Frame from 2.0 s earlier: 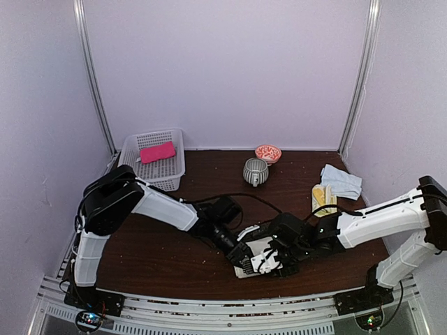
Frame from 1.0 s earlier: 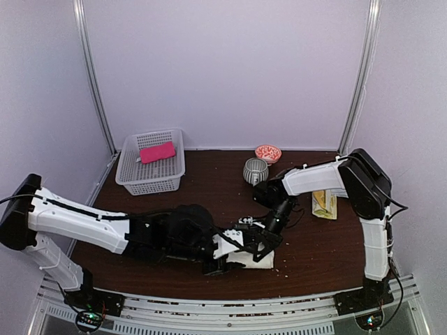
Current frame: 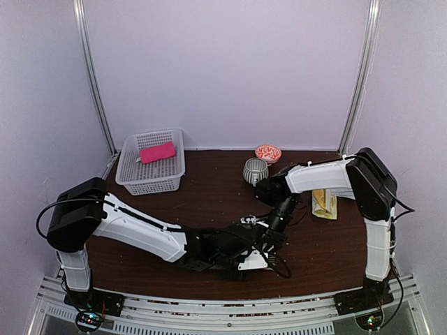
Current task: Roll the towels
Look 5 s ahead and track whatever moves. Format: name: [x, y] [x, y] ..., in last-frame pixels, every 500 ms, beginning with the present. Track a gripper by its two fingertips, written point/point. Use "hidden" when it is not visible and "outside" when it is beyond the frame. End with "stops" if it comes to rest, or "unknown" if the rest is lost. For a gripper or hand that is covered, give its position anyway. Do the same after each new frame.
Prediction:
white towel: [251, 258] [252, 260] [255, 263] [255, 263] [252, 261] [251, 261] [243, 261] [236, 261] [236, 259] stops
robot's left gripper: [250, 257]/[250, 267] [249, 261]/[250, 269] [251, 268]/[251, 276] [254, 266]/[256, 272] [253, 266]/[254, 269] [253, 266]/[254, 269] [250, 265]/[252, 269] [221, 244]/[228, 253] [215, 239]/[221, 258] [238, 266]/[237, 284] [236, 254]/[235, 271]
robot's right gripper: [261, 261]/[259, 257] [274, 254]/[274, 251] [266, 255]/[267, 252] [275, 190]/[277, 183] [278, 247]/[272, 231] [270, 274]/[264, 255] [261, 262]/[259, 255] [251, 263]/[249, 257] [247, 260]/[245, 254] stops

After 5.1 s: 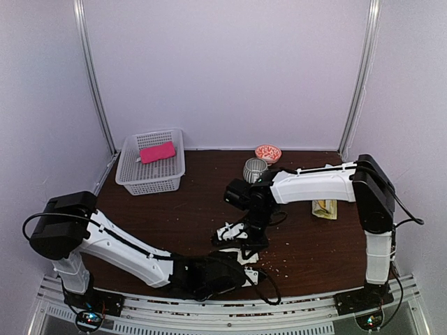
white towel: [235, 257] [235, 258] hidden hidden hidden [161, 147] [161, 150] [161, 156] [161, 161] hidden hidden
robot's left gripper: [235, 252]/[235, 269] [236, 250]/[236, 262] [230, 246]/[231, 252] [217, 215]/[219, 222] [174, 165]/[177, 171] [150, 143]/[152, 149] [158, 146]/[159, 151] [157, 153]/[158, 158] [158, 155]/[158, 159] [158, 154]/[157, 161] [157, 150]/[157, 167]
robot's right gripper: [246, 260]/[245, 255] [246, 260]/[244, 256] [261, 240]/[257, 229] [285, 228]/[286, 219] [283, 225]/[283, 216] [284, 226]/[284, 216] [283, 230]/[283, 221] [284, 235]/[284, 226] [284, 238]/[284, 230] stops

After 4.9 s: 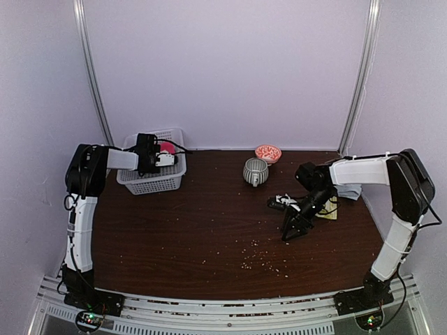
robot's left gripper: [157, 150]/[157, 167] [158, 152]/[158, 171] [159, 154]/[159, 174] [159, 156]/[160, 176] [152, 142]/[159, 154] [154, 167]/[154, 168] [150, 171]/[150, 171] [152, 165]/[152, 165] [152, 166]/[153, 166] [137, 131]/[143, 133] [128, 130]/[149, 141]
robot's right gripper: [283, 239]/[282, 232] [283, 240]/[282, 233] [284, 241]/[282, 234] [284, 242]/[283, 235] [285, 242]/[282, 234] [285, 242]/[282, 234] [286, 242]/[283, 234] [286, 243]/[284, 235] [286, 241]/[283, 233] [298, 174]/[306, 161] [315, 133]/[339, 129]

